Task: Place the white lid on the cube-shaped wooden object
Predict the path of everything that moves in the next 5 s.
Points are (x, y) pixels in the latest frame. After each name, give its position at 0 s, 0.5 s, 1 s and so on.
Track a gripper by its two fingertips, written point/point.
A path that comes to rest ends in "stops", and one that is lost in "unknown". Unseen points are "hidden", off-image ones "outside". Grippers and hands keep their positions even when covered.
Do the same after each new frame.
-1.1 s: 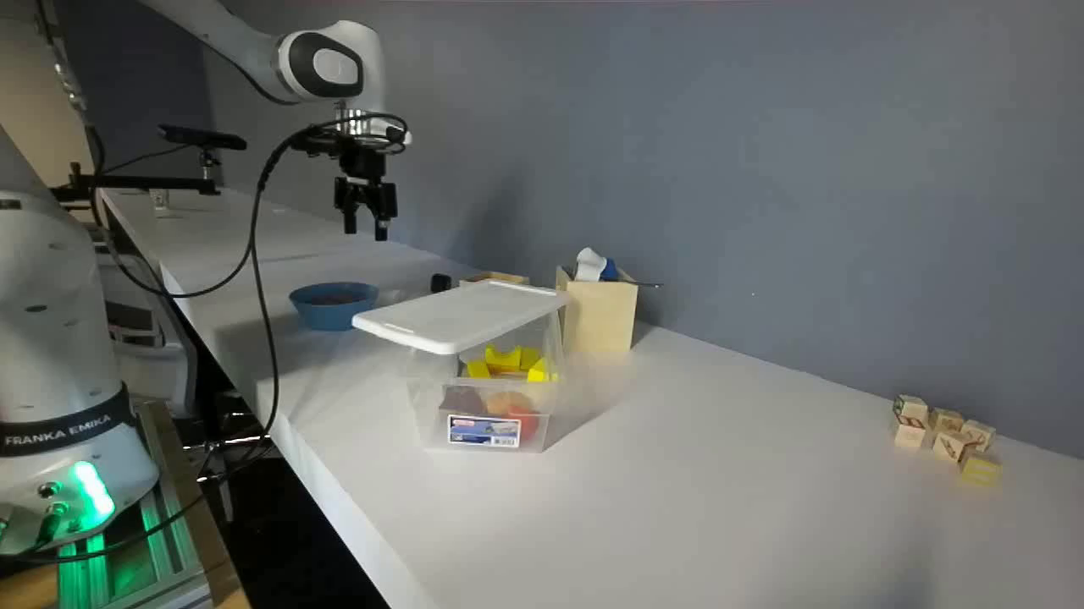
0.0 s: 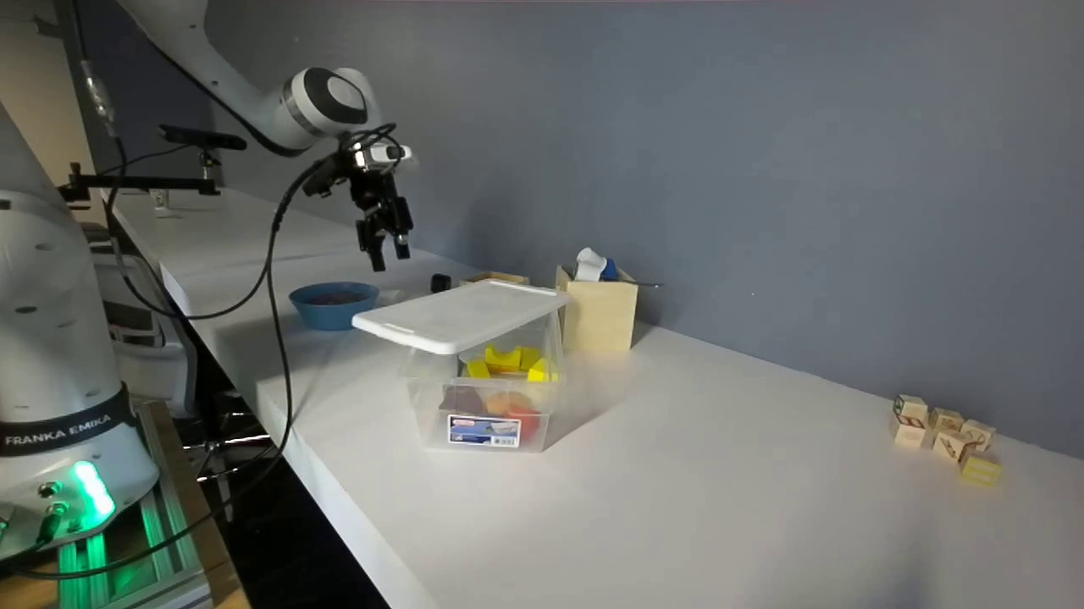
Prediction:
white plastic lid: (464, 315) (464, 315) (465, 314) (478, 299) (493, 255) (531, 219) (596, 181) (582, 208) (583, 221) (586, 233) (580, 258)
gripper: (405, 258)/(383, 269) (430, 273)/(412, 301) (431, 297)/(418, 323) (439, 290)/(436, 300) (456, 238)/(456, 242) (501, 197)/(498, 201) (554, 171)/(553, 175) (546, 200)/(544, 204) (552, 198)/(550, 202) (551, 226)/(550, 230) (551, 232)/(547, 245)

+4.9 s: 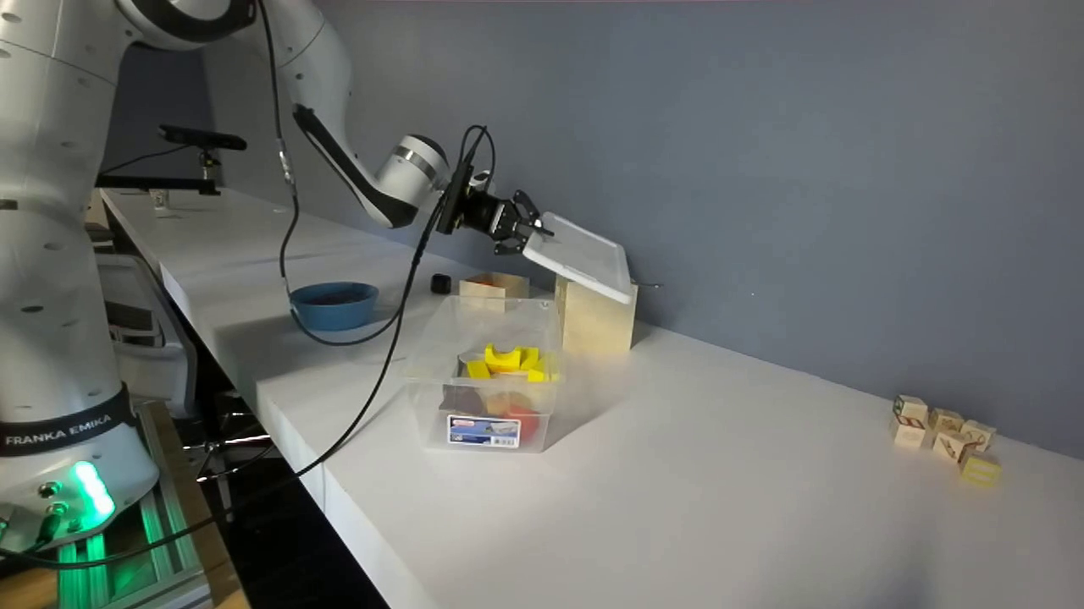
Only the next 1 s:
gripper: (551, 233)/(547, 243) (551, 218)/(539, 251) (535, 197)/(517, 234)

